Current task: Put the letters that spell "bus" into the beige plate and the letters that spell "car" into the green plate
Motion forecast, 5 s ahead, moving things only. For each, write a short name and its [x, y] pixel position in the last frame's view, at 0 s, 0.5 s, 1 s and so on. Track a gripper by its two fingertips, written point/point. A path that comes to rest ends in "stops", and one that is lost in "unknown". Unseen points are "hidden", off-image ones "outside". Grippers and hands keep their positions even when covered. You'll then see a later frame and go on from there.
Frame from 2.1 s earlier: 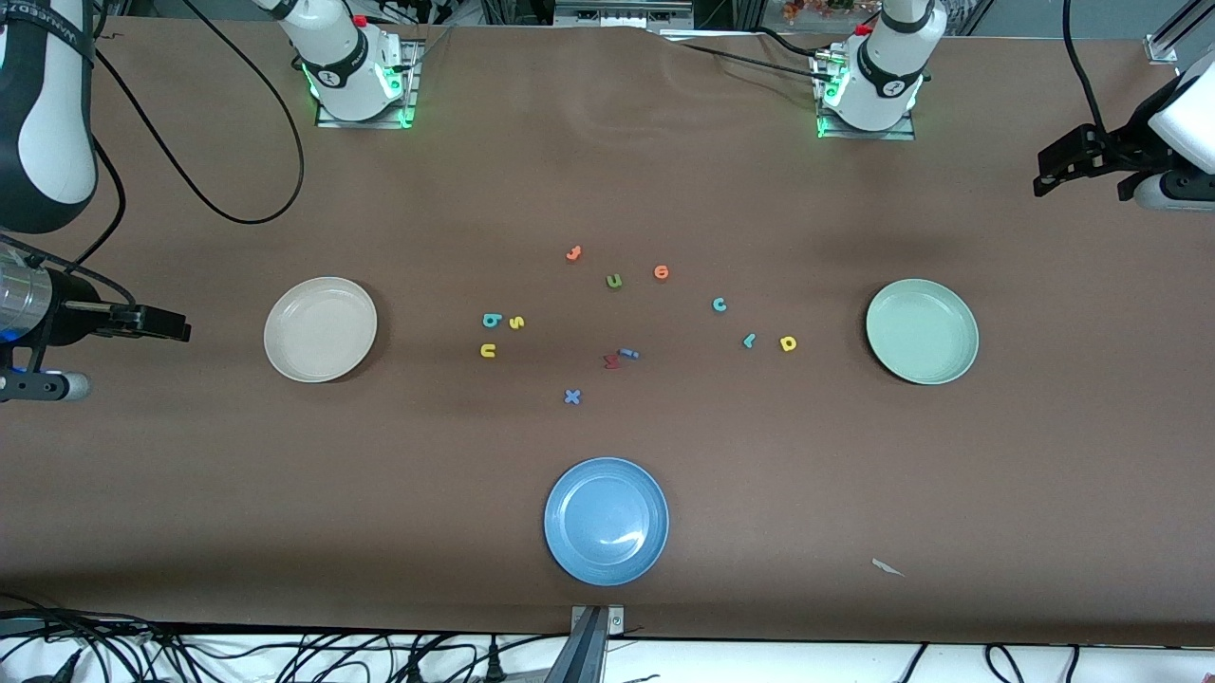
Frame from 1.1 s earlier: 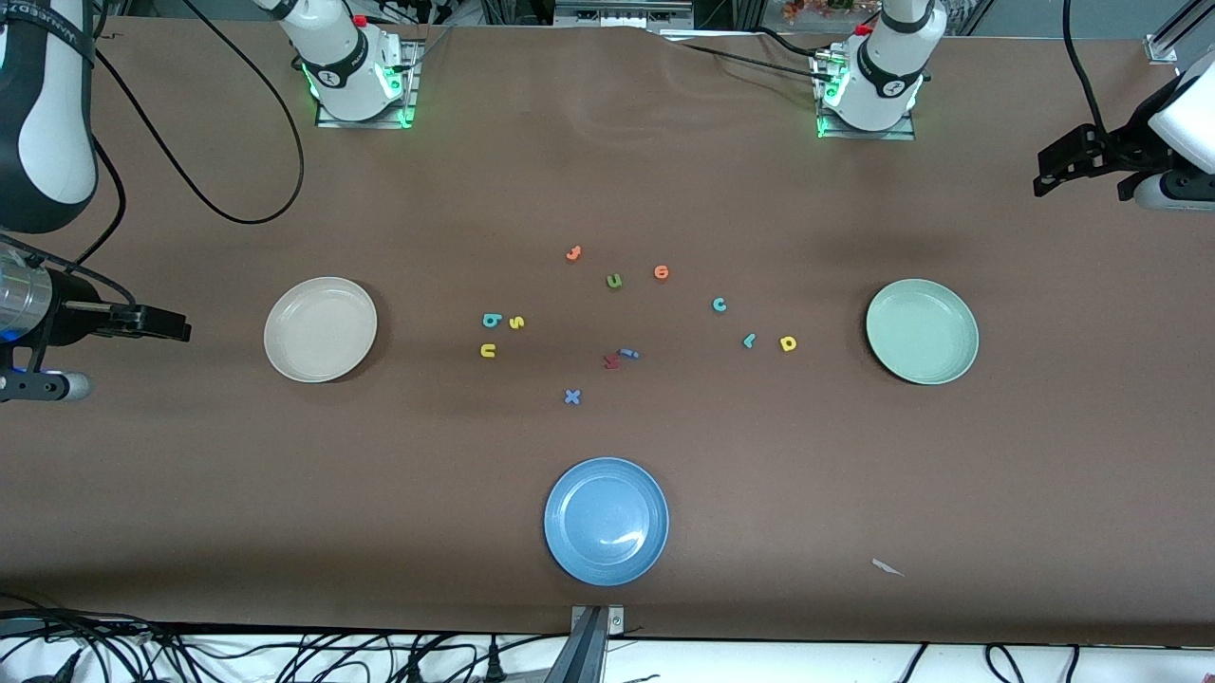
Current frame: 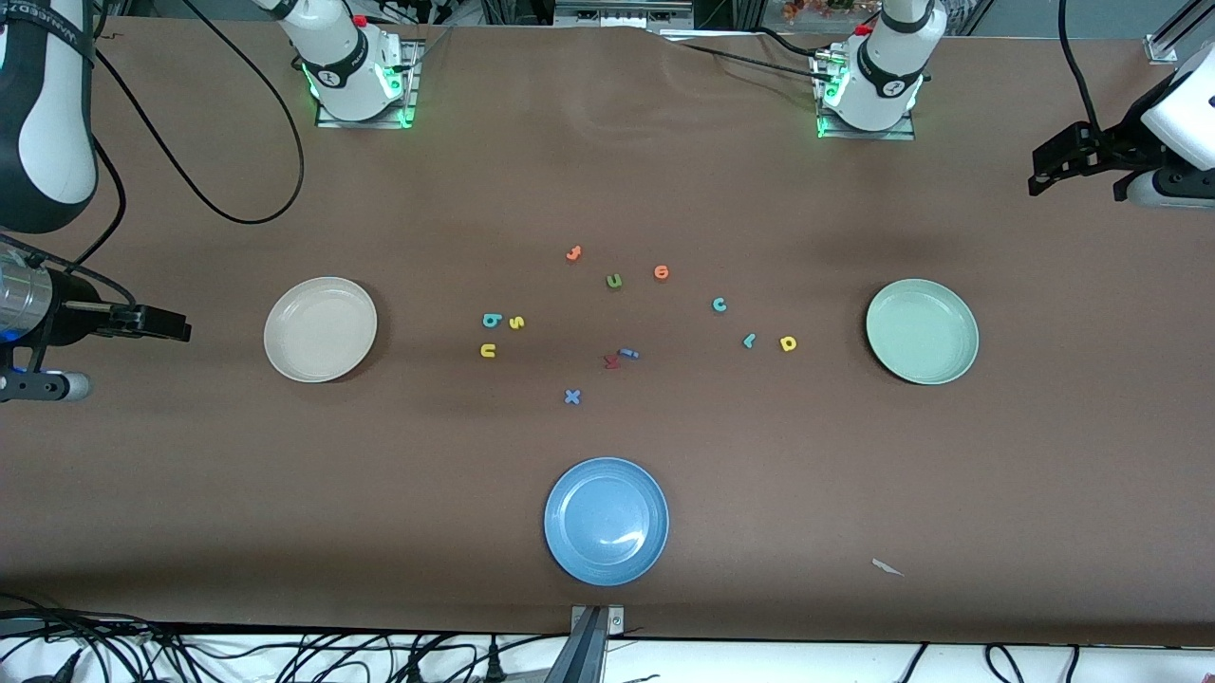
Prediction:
robot's left gripper: [1030, 189]/[1108, 194] [1006, 214]/[1077, 220] [950, 258]/[1015, 266] [872, 302]/[931, 315] [831, 318]/[884, 332] [804, 334]/[853, 346] [773, 339]/[821, 348] [771, 340]/[815, 346] [769, 334]/[812, 339] [774, 336]/[808, 339] [780, 337]/[796, 339]
robot's right gripper: [118, 330]/[187, 334] [144, 328]/[210, 339] [262, 346]/[324, 363] [374, 352]/[428, 376] [453, 338]/[498, 363] [463, 320]/[505, 343] [467, 311]/[506, 333] [471, 308]/[507, 328] [481, 313]/[499, 324] stops

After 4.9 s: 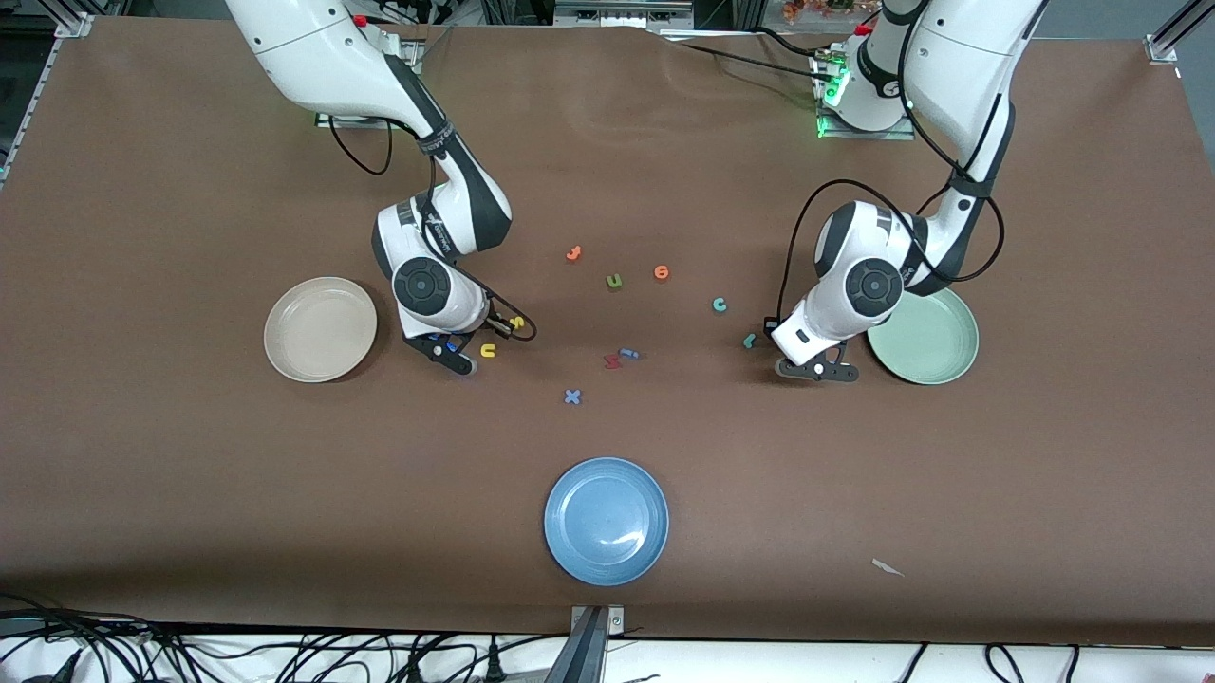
robot's left gripper: [779, 337]/[796, 339] [783, 336]/[799, 338] [862, 335]/[879, 338] [906, 322]/[930, 328] [891, 320]/[927, 331] [814, 318]/[854, 330] [764, 325]/[802, 336] [737, 322]/[768, 334] [729, 325]/[758, 337] [731, 329]/[756, 339] [740, 334]/[747, 337]
robot's right gripper: [484, 315]/[497, 322] [443, 307]/[457, 315] [328, 317]/[344, 323] [304, 322]/[319, 326] [300, 323]/[342, 336] [382, 326]/[428, 347] [431, 337]/[474, 359] [453, 339]/[495, 360] [460, 338]/[502, 360] [463, 339]/[504, 360] [475, 344]/[501, 357]

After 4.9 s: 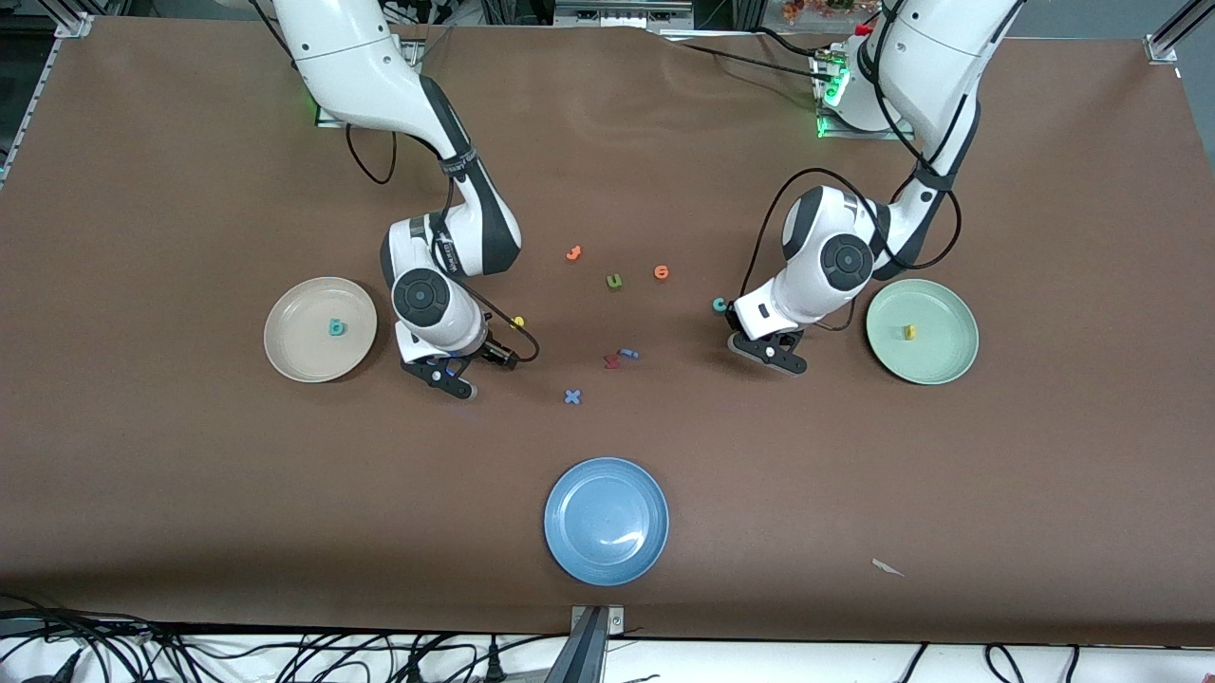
robot's left gripper: [739, 334]/[748, 338] [748, 339]/[753, 342] [854, 346]/[859, 348] [908, 323]/[915, 326] [900, 314]/[931, 327] [842, 307]/[883, 323] [747, 293]/[787, 302] [721, 294]/[756, 303] [708, 288]/[742, 296] [703, 292]/[735, 299] [706, 293]/[730, 298]
robot's right gripper: [472, 343]/[504, 359] [481, 347]/[496, 355] [464, 344]/[477, 352] [362, 321]/[377, 328] [307, 310]/[322, 314] [278, 311]/[318, 321] [300, 306]/[348, 322] [430, 294]/[475, 316] [479, 299]/[516, 327] [497, 300]/[528, 330] [499, 303]/[525, 328]

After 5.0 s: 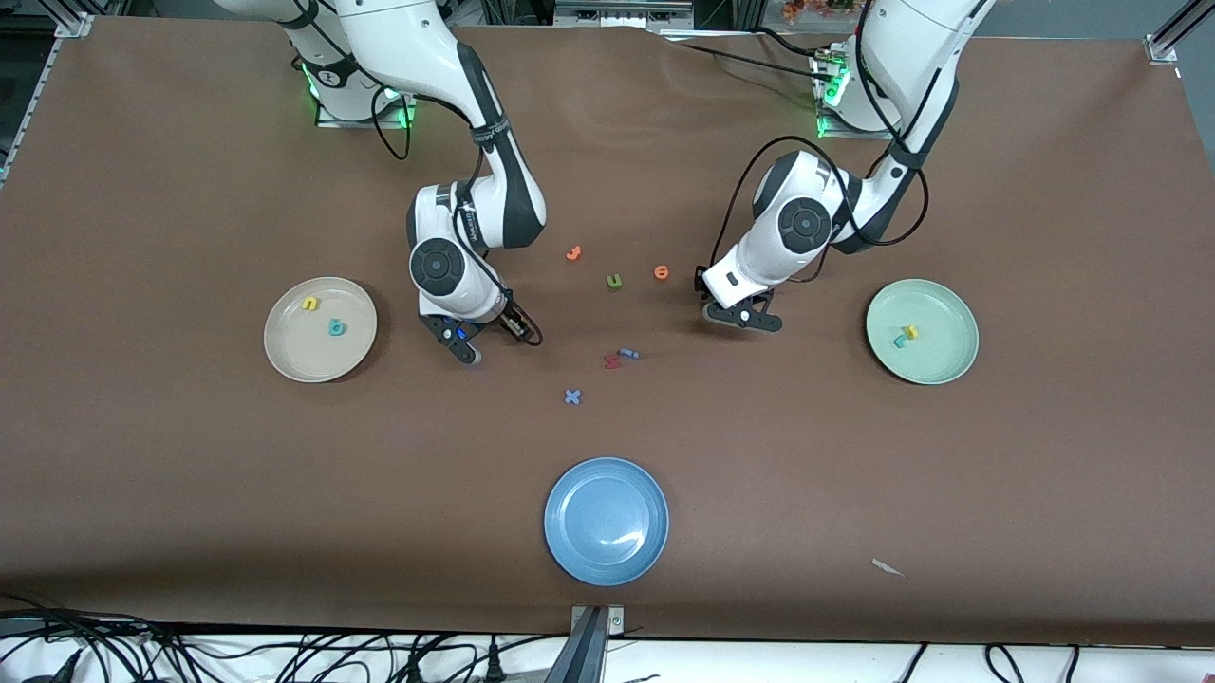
robot's left gripper: [706, 293]/[730, 298] [708, 296]/[725, 300] [711, 298]/[721, 300] [724, 309]/[728, 310] [752, 316]/[756, 317] [856, 334]/[856, 334] [809, 321]/[829, 326] [781, 317]/[814, 327] [781, 306]/[813, 315] stops
robot's right gripper: [499, 303]/[525, 328] [500, 304]/[525, 328] [503, 305]/[527, 328] [513, 313]/[524, 324] [515, 315]/[523, 322] [455, 311]/[464, 318] [352, 318]/[363, 323] [295, 320]/[306, 324] [286, 328]/[313, 335] [210, 314]/[267, 328] [168, 315]/[230, 330]

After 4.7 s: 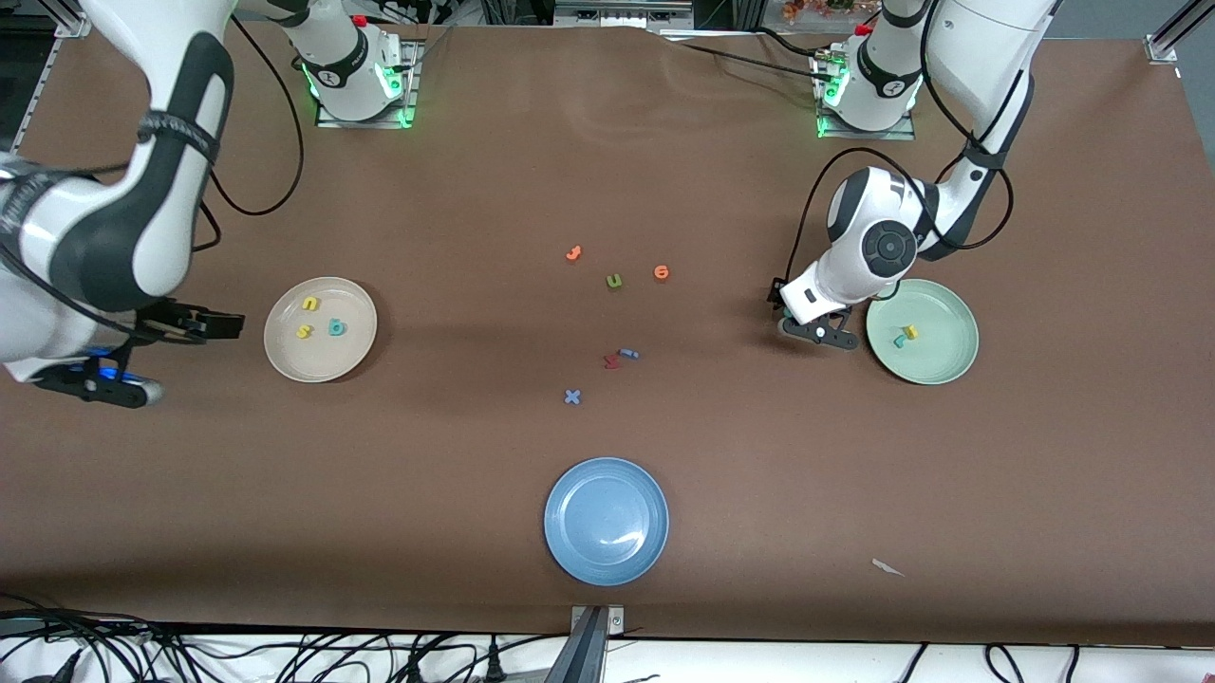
robot's left gripper: [777, 303]/[808, 312] [780, 305]/[804, 312] [785, 307]/[798, 311] [814, 315]/[828, 319] [893, 319]/[908, 323] [905, 317]/[921, 322] [916, 317]/[965, 330] [939, 313]/[996, 328] [999, 261]/[1069, 275] [1064, 192]/[1143, 201] [1052, 203]/[1127, 212]
robot's right gripper: [180, 307]/[242, 321] [161, 316]/[221, 332] [156, 332]/[219, 343] [149, 343]/[215, 348] [126, 342]/[199, 344] [141, 337]/[208, 339] stops

